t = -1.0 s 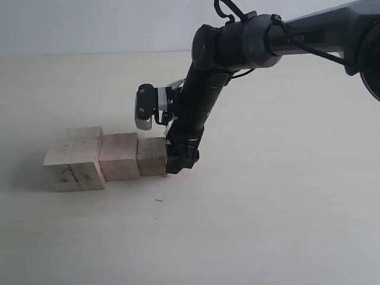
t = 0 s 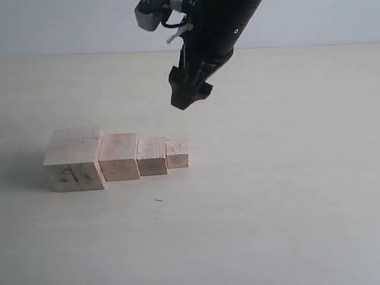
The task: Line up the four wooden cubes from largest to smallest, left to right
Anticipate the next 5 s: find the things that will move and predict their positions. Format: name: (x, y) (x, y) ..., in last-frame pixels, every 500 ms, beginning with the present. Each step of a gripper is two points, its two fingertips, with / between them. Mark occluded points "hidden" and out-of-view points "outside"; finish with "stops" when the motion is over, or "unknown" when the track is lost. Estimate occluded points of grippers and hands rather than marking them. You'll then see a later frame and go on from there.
robot's right gripper: (175, 109)/(193, 70) (190, 59)/(190, 58) (208, 39)/(208, 39) (220, 26)/(220, 26) (344, 48)/(344, 47) outside outside outside stops

